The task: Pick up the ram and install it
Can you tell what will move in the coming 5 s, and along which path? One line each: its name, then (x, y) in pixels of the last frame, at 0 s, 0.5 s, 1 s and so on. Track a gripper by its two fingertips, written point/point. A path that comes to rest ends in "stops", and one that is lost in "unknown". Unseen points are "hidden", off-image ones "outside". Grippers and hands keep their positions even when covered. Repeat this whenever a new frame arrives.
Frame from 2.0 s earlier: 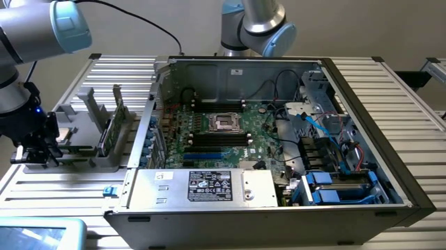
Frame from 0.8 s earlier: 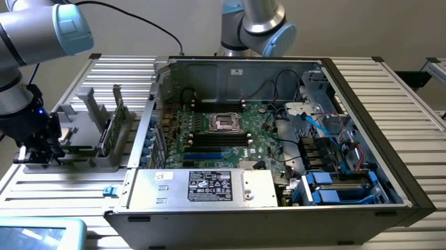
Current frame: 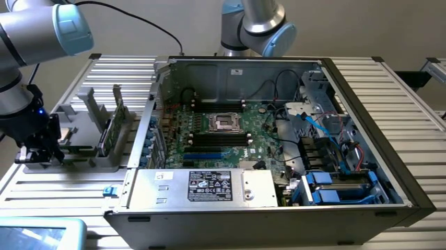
green RAM stick: (58, 161) (57, 161) (57, 161) (57, 161) (56, 159) (50, 153) (44, 146) (38, 140) (35, 136) (27, 126) (21, 119)
gripper: (59, 160)/(57, 163) (59, 160)/(57, 163) (58, 161)/(58, 161) (58, 161)/(58, 161) (56, 159)/(56, 160) (51, 154)/(51, 154) (46, 147)/(45, 148) (40, 141)/(39, 141) (33, 133)/(33, 134) (27, 126)/(26, 126) (19, 117)/(19, 118)

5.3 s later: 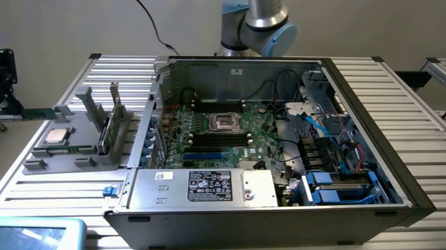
green RAM stick: (17, 115) (9, 105) (3, 93) (1, 85) (0, 80) (1, 80) (5, 81) (14, 83) (27, 85) (40, 87) (52, 89)
gripper: (15, 112)/(14, 112) (7, 102)/(7, 102) outside outside outside outside outside (11, 80)/(11, 80) (24, 82)/(24, 82) (38, 84)/(37, 84) (52, 86)/(51, 86)

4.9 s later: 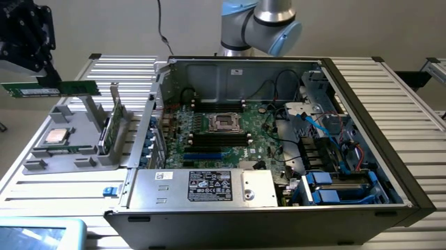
green RAM stick: (51, 89) (61, 90) (74, 90) (91, 91) (106, 91) (120, 91) (135, 91) (150, 92) (166, 92) (181, 93) (196, 94)
gripper: (49, 85)/(49, 86) (63, 87)/(63, 87) (78, 87)/(78, 88) (93, 88)/(93, 88) (108, 88)/(108, 88) (123, 88)/(123, 88) (138, 88)/(138, 88) (153, 88)/(153, 88) (168, 88)/(168, 88) (184, 89)/(184, 89) (199, 90)/(199, 91)

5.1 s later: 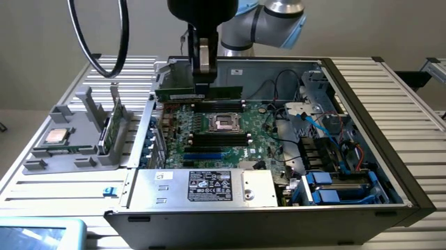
green RAM stick: (199, 94) (207, 97) (213, 99) (219, 101) (225, 105) (230, 108) (235, 109) (238, 110) (238, 106) (236, 104) (234, 102)
gripper: (202, 91)/(202, 91) (213, 94)/(213, 94) (214, 96)/(214, 96) (222, 98)/(222, 98) (228, 101)/(228, 102) (233, 104)/(233, 105) (238, 108)/(238, 108) (241, 106)/(241, 107) (241, 103)/(241, 103) (239, 99)/(240, 99) (237, 98)/(237, 99)

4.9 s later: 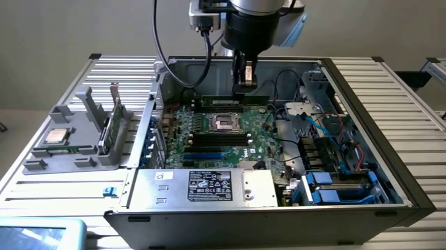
green RAM stick: (235, 101) (231, 104) (229, 106) (229, 108) (227, 110) (225, 112) (223, 113) stops
gripper: (238, 98)/(238, 98) (233, 101)/(234, 101) (231, 104)/(231, 104) (231, 106)/(231, 106) (229, 108)/(229, 108) (227, 109)/(227, 110) (224, 111)/(224, 112) stops

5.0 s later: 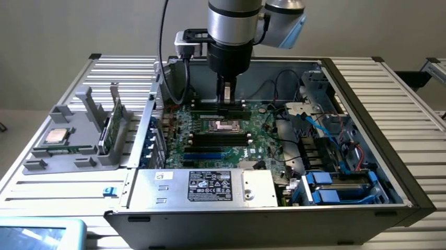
green RAM stick: (221, 115) (220, 117) (220, 120) (220, 123) (219, 126) (219, 129) (219, 132) (219, 134) stops
gripper: (223, 113)/(223, 114) (222, 115)/(222, 115) (221, 118)/(221, 118) (221, 120)/(221, 121) (221, 123)/(221, 124) (221, 126)/(221, 126) (221, 129)/(221, 129) (221, 132)/(221, 132) stops

